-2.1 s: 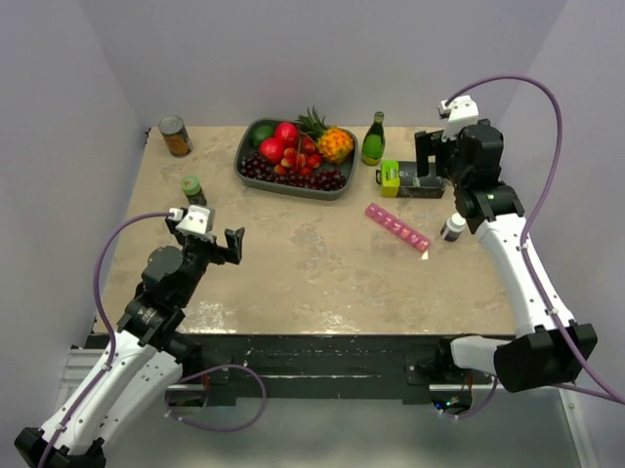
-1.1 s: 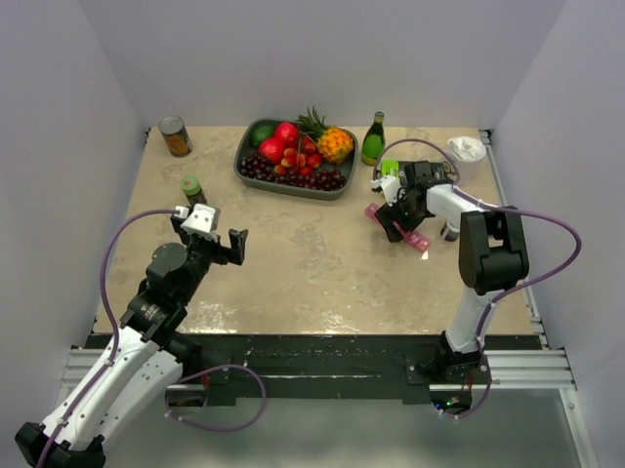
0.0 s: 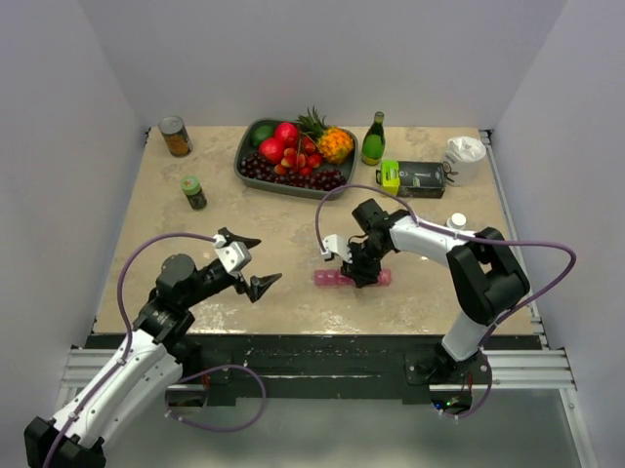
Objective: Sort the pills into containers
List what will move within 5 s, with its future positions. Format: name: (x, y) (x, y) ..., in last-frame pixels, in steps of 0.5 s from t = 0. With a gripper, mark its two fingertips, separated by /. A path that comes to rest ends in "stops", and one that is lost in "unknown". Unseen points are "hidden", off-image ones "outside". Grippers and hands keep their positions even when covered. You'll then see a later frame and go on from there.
robot's left gripper: (261, 241)/(281, 273) (283, 258)/(294, 290) (310, 270)/(312, 302) (326, 269)/(327, 298) (329, 272)/(331, 291) stops

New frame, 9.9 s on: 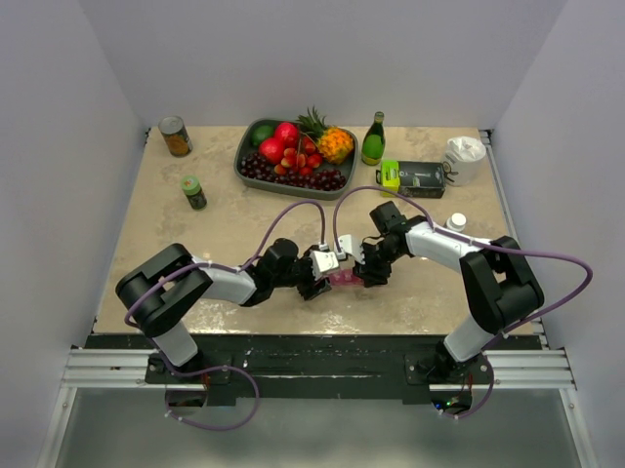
green pill bottle: (193, 192) (193, 192) (193, 192) (193, 192) (193, 192) (193, 192) (193, 192) (193, 192) (193, 192) (193, 192) (236, 210)
robot's left gripper: (325, 268)/(331, 287) (319, 258)/(328, 275) (316, 245)/(329, 259) (314, 246)/(329, 258) (294, 208)/(317, 223) (214, 207)/(249, 214) (192, 223)/(229, 224) (161, 214)/(197, 206) (167, 193)/(199, 185) (182, 192)/(202, 190) (208, 205)/(225, 205)
robot's right gripper: (365, 285)/(363, 272) (364, 285)/(363, 272) (364, 284)/(363, 271) (364, 284)/(363, 271) (360, 280)/(360, 252) (355, 240)/(361, 206) (357, 248)/(365, 219) (355, 247)/(364, 216) (355, 247)/(364, 217) (356, 247)/(364, 217) (356, 253)/(361, 221)

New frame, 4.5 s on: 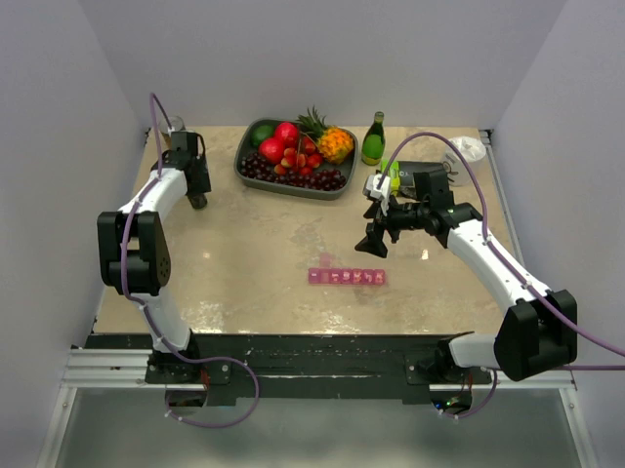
green pill bottle: (193, 192) (239, 211) (284, 230) (326, 252) (339, 297) (341, 292) hidden hidden hidden (313, 271) (305, 259)
robot's left gripper: (182, 192)/(202, 190) (208, 205)/(225, 206) (287, 234)/(299, 239) (316, 233)/(323, 237) (313, 229)/(319, 232) (313, 268)/(319, 298) (352, 275)/(344, 301) (352, 285)/(345, 304) (350, 285)/(345, 301) (320, 264)/(327, 283) (305, 249)/(316, 263)
robot's right gripper: (356, 247)/(364, 217) (356, 253)/(361, 221) (336, 264)/(338, 232) (320, 258)/(322, 235) (317, 253)/(317, 242) (360, 240)/(362, 218) (361, 244)/(363, 221) (362, 244)/(364, 221) (362, 244)/(364, 221) (360, 250)/(361, 224) (327, 254)/(324, 225)

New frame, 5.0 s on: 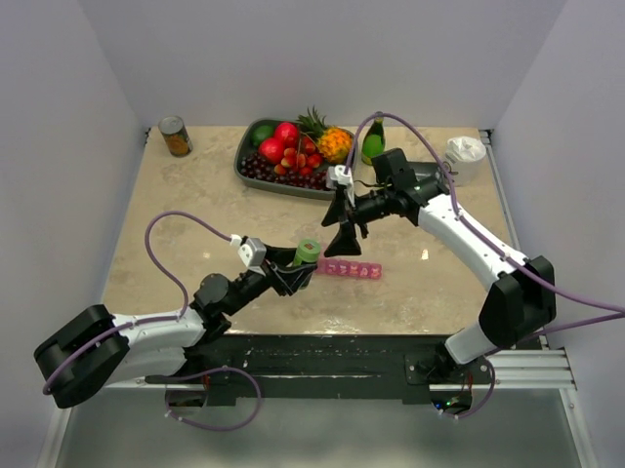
green pill bottle: (305, 259) (304, 257) (303, 256) (300, 262) (300, 263) (297, 259) (294, 258) (298, 266) (301, 275) (299, 273) (297, 268)
robot's left gripper: (305, 249)/(316, 263) (307, 244)/(319, 258) (306, 242)/(318, 256) (308, 252)/(315, 272) (303, 253)/(312, 271) (297, 249)/(308, 264) (295, 246)/(306, 261) (303, 258)/(311, 276) (304, 264)/(311, 282) (303, 261)/(311, 279) (300, 260)/(309, 278)
robot's right gripper: (324, 254)/(322, 225) (305, 247)/(314, 224) (304, 247)/(309, 235) (317, 268)/(308, 250) (306, 265)/(306, 229) (292, 254)/(313, 240) (297, 253)/(306, 246) (310, 274)/(299, 248) (303, 261)/(312, 230) (299, 266)/(315, 246) (304, 271)/(308, 257)

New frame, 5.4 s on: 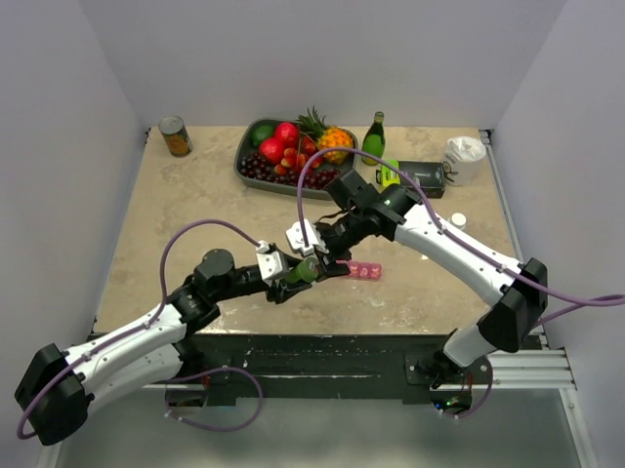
green pill bottle: (302, 272) (300, 271) (293, 262) (291, 259) (292, 258) (298, 266) (307, 278) (299, 263) (297, 258) (299, 259) (303, 264)
robot's left gripper: (305, 264)/(311, 283) (302, 261)/(310, 280) (294, 252)/(305, 268) (292, 249)/(304, 264) (296, 247)/(307, 262) (298, 251)/(308, 268) (313, 268)/(316, 288) (307, 251)/(314, 270) (304, 246)/(313, 265) (304, 248)/(312, 267) (307, 255)/(313, 275)
robot's right gripper: (317, 279)/(305, 253) (334, 237)/(339, 197) (308, 254)/(322, 235) (296, 255)/(318, 243) (291, 259)/(312, 248) (297, 264)/(304, 252) (322, 294)/(308, 261) (303, 267)/(314, 240) (299, 257)/(315, 241) (304, 260)/(310, 248) (316, 273)/(308, 251)

